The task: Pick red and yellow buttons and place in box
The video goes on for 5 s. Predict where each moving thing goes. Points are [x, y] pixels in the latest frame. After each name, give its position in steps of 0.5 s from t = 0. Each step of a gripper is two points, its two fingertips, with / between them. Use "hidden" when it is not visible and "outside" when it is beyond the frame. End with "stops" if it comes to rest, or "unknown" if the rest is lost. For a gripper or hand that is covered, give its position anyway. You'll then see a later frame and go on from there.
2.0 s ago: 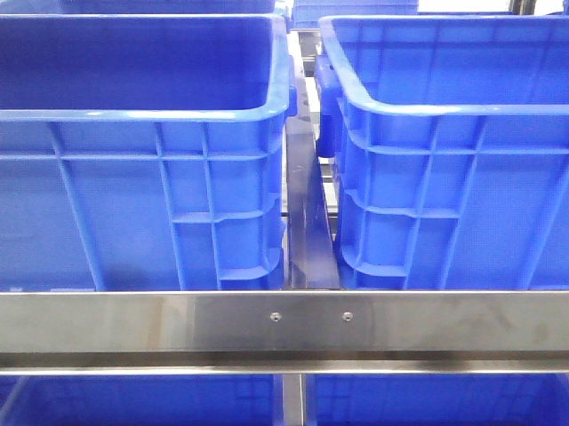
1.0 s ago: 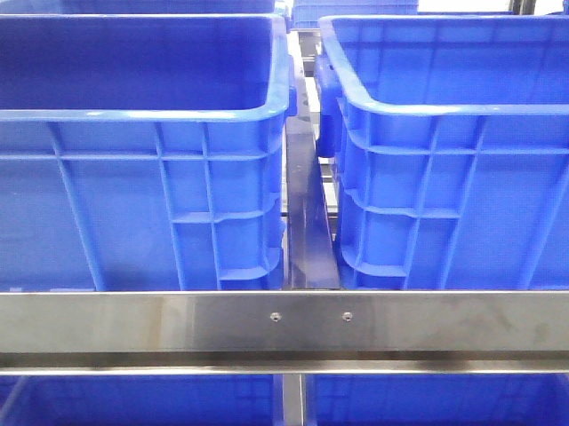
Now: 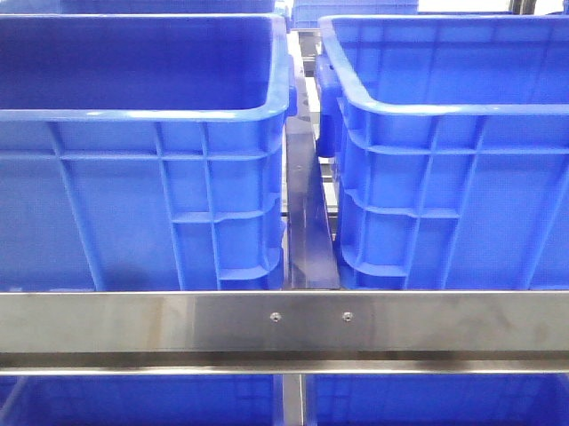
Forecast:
left gripper: outside outside [1, 69]/[58, 49] [39, 97]/[88, 81] [77, 125]/[117, 114] [101, 141]/[132, 133] [106, 117]/[131, 108] [116, 29]/[148, 15] outside outside outside

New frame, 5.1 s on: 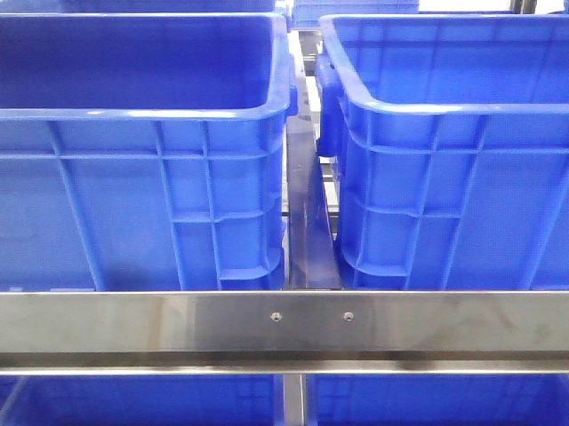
red push button: hidden hidden hidden hidden hidden hidden hidden hidden [535, 32] [498, 81] [475, 116]
right gripper: outside outside outside outside outside outside outside outside [533, 3]/[565, 11] [489, 56]/[528, 61] [454, 102]/[492, 106]

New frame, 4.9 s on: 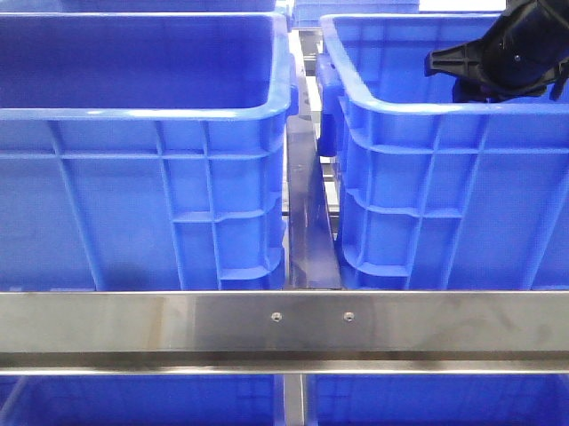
left gripper: outside outside outside outside outside outside outside outside outside [0, 113]/[20, 99] [0, 150]/[15, 140]
right gripper: [455, 100]/[493, 105] [450, 108]/[488, 112] [462, 65]/[516, 67] [475, 22]/[543, 22] outside outside outside outside outside outside outside

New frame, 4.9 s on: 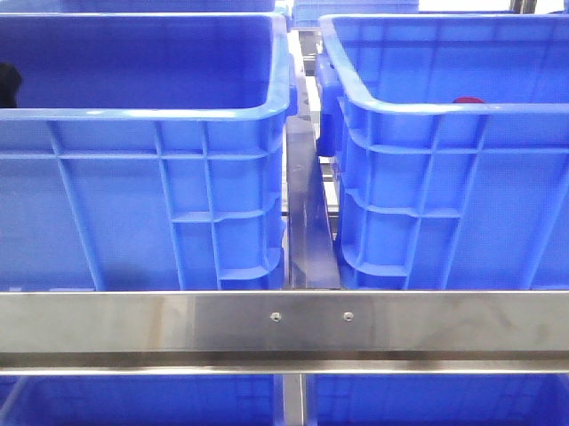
left gripper: [0, 146]/[14, 136] [0, 164]/[18, 157] [4, 103]/[29, 92] [7, 53]/[38, 41] outside outside outside outside outside outside outside

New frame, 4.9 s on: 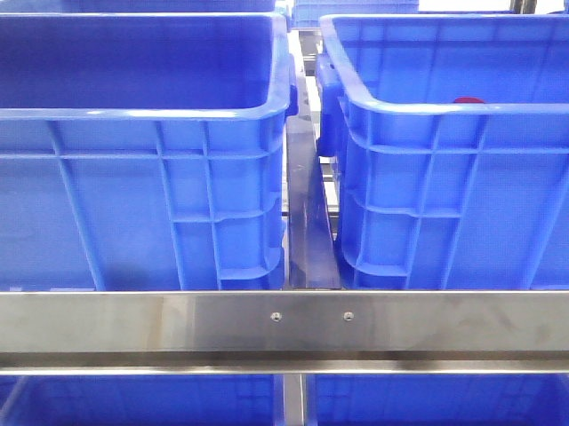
yellow push button: hidden hidden hidden hidden hidden [567, 90] [551, 98] [545, 116] hidden hidden hidden
right gripper: outside outside outside outside outside [564, 59]/[567, 64] [533, 88]/[567, 91] [525, 106]/[563, 110] [525, 70]/[567, 73] outside outside

